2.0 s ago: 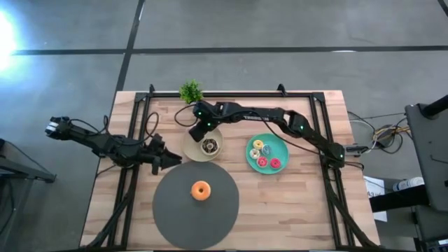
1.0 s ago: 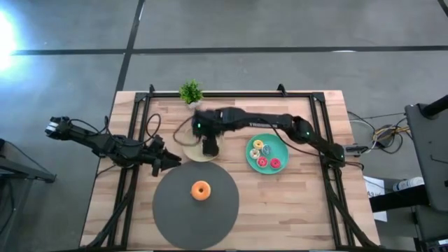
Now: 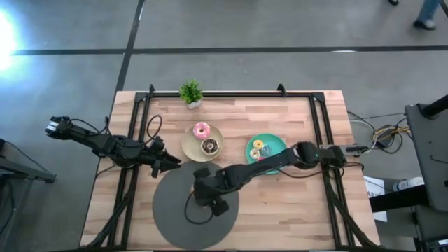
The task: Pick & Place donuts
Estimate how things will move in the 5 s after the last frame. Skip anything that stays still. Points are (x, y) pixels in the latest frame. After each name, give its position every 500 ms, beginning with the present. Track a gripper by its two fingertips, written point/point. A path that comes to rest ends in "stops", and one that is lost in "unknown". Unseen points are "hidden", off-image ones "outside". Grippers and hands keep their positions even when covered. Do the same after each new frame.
purple iced donut with orange underside: hidden (201, 190) (201, 190) (200, 189) (197, 176) (197, 140) (197, 116) (196, 112) (194, 110) (192, 111) (190, 113)
robot's left gripper: (180, 162)/(180, 165) (180, 159)/(180, 163) (181, 159)/(181, 163) (181, 159)/(181, 163) (179, 158)/(179, 161) (171, 137)/(173, 143) (176, 122)/(181, 127) (181, 121)/(188, 128) (185, 121)/(192, 127) (184, 116)/(191, 122) (185, 115)/(192, 121)
robot's right gripper: (203, 199)/(199, 191) (204, 199)/(200, 188) (204, 202)/(200, 192) (203, 199)/(202, 193) (193, 182)/(193, 182) (196, 133)/(197, 133) (200, 115)/(200, 115) (201, 107)/(201, 107) (197, 108)/(197, 108) stops

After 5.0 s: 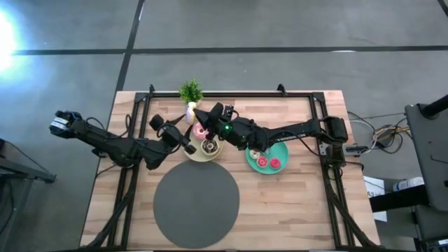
purple iced donut with orange underside: (190, 113) (189, 116) (190, 126) (189, 137) (195, 141) (200, 143) (202, 145) stops
chocolate iced donut: (210, 146) (210, 146) (210, 146) (210, 146) (215, 145) (218, 144) stops
beige plate: (202, 142) (202, 142) (202, 142) (202, 142) (206, 142) (210, 142) stops
robot's left gripper: (185, 115)/(192, 121) (186, 115)/(189, 117) (183, 118)/(183, 119) (187, 140)/(187, 141) (193, 143)/(195, 148) (200, 145)/(202, 150) (201, 144)/(204, 150) (203, 149)/(206, 156) (200, 152)/(203, 159) (197, 159)/(198, 166) (188, 163)/(187, 165)
robot's right gripper: (194, 110)/(194, 110) (192, 114)/(192, 114) (198, 122)/(201, 123) (226, 120)/(234, 117) (224, 121)/(232, 120) (224, 122)/(232, 120) (224, 123)/(232, 121) (225, 128)/(233, 125) (228, 138)/(236, 135) (233, 151)/(238, 144) (248, 154)/(253, 149)

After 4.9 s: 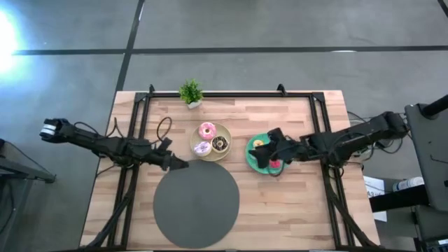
robot's left gripper: (188, 164)/(189, 166) (182, 156)/(177, 161) (177, 141)/(171, 146) (177, 134)/(172, 140) (177, 130)/(173, 135) (178, 132)/(176, 137) (179, 133)/(176, 138) (165, 139)/(159, 145) (175, 148)/(173, 157) (177, 148)/(176, 157) (178, 145)/(177, 153)
robot's right gripper: (248, 153)/(254, 149) (262, 147)/(261, 140) (276, 144)/(274, 137) (281, 141)/(281, 134) (283, 139)/(284, 133) (292, 127)/(292, 121) stops

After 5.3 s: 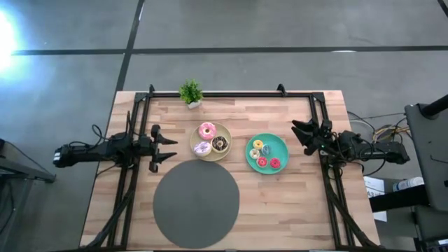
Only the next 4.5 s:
robot's right gripper: (291, 127)/(292, 122) (291, 127)/(292, 122) (291, 127)/(292, 122) (292, 127)/(292, 121) (290, 129)/(292, 121) (287, 163)/(284, 153) stops

